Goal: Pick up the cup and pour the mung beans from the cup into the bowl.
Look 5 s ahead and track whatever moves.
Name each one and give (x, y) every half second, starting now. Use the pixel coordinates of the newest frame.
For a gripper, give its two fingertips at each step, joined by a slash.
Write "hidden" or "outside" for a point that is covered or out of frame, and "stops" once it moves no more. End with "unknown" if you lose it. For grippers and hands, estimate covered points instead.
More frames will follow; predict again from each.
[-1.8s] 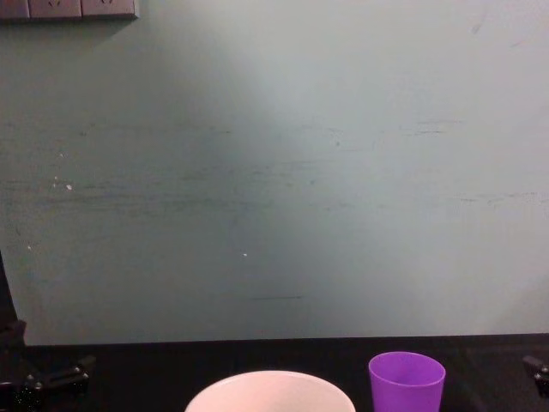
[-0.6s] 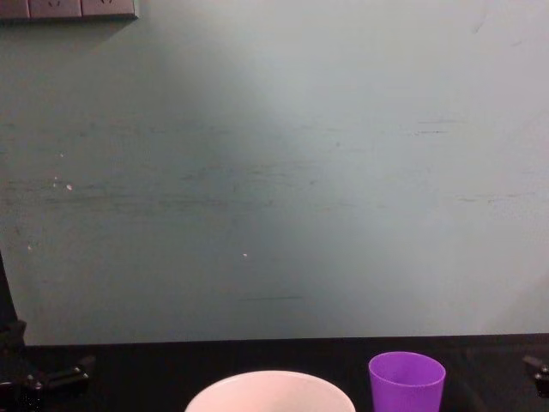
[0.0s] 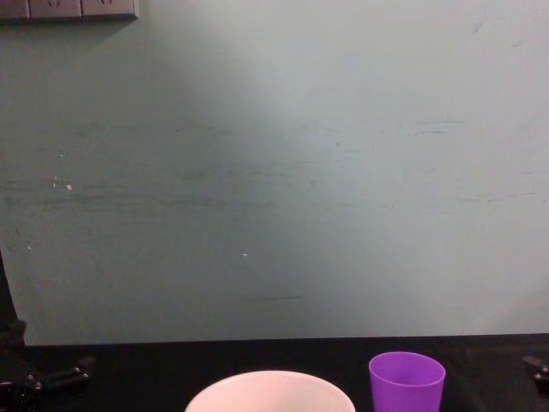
purple plastic cup: (407, 401) (407, 401) (407, 401) (407, 401) (402, 399) (399, 397) (401, 397) (400, 397) (401, 388) (412, 345) (423, 303)
robot's right gripper: (530, 367)/outside (533, 387)/outside outside/(533, 406) outside/(471, 393) outside/(438, 379) (377, 409)/(424, 374) (376, 400)/(425, 367) (366, 398)/(415, 365) (366, 398)/(412, 367) (371, 394)/(407, 369) (392, 301)/(428, 284)

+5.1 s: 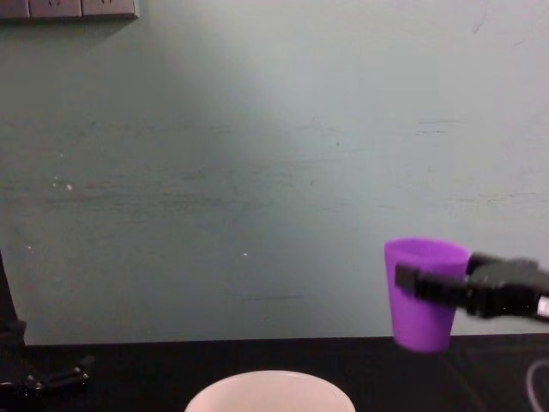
purple plastic cup: (425, 294) (438, 235) (446, 201) stops
robot's right gripper: (400, 274)/(436, 259) (420, 180)/(455, 169) stops

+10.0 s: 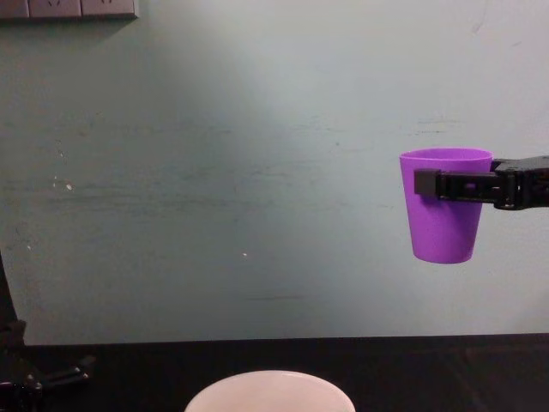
purple plastic cup: (445, 205) (445, 205) (427, 219) (409, 233) (391, 247) (384, 268) (377, 288) (370, 309) (356, 320) (342, 326) (341, 334)
mung beans: hidden hidden hidden hidden hidden hidden hidden (380, 318) hidden (341, 341) (334, 358)
robot's right gripper: (419, 183)/(454, 172) (419, 183)/(454, 172) (419, 183)/(454, 172) (397, 192)/(431, 180) (368, 234)/(400, 216) (359, 282)/(389, 246) (355, 326)/(374, 270) (354, 340)/(360, 275) (343, 352)/(341, 285) (335, 359)/(324, 292) (341, 365)/(322, 303)

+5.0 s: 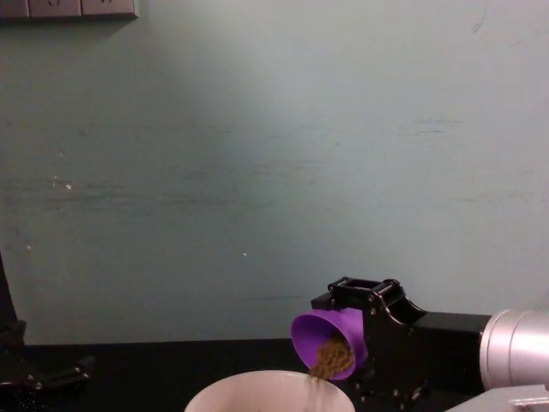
purple plastic cup: (341, 334) (343, 329) (353, 317) (363, 305) (374, 298) (392, 306) (410, 314) (421, 321) (421, 328) stops
mung beans: (334, 358) (326, 373) hidden hidden hidden hidden hidden hidden hidden hidden hidden
robot's right gripper: (341, 365)/(322, 303) (344, 363)/(320, 305) (341, 346)/(311, 296) (343, 338)/(312, 289) (380, 311)/(377, 246) (410, 298)/(438, 252) (403, 312)/(433, 276) (398, 322)/(428, 288) (397, 325)/(428, 293) stops

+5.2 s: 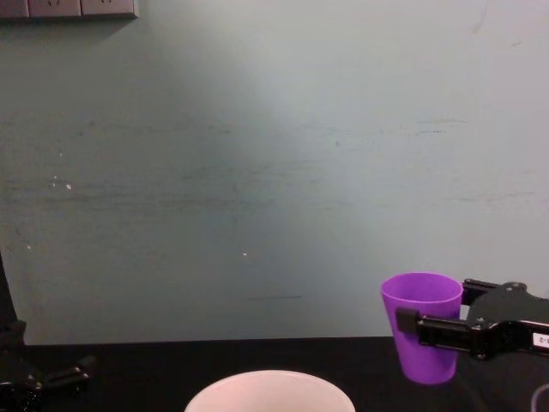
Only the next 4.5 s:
purple plastic cup: (424, 328) (429, 354) (430, 376) (426, 390) (427, 394) stops
robot's right gripper: (402, 319)/(432, 293) (412, 341)/(440, 318) (409, 370)/(437, 345) (405, 382)/(433, 359) (405, 385)/(433, 362) (402, 389)/(440, 358) (399, 377)/(437, 346) (417, 295)/(467, 274) (492, 261)/outside (500, 283)/outside

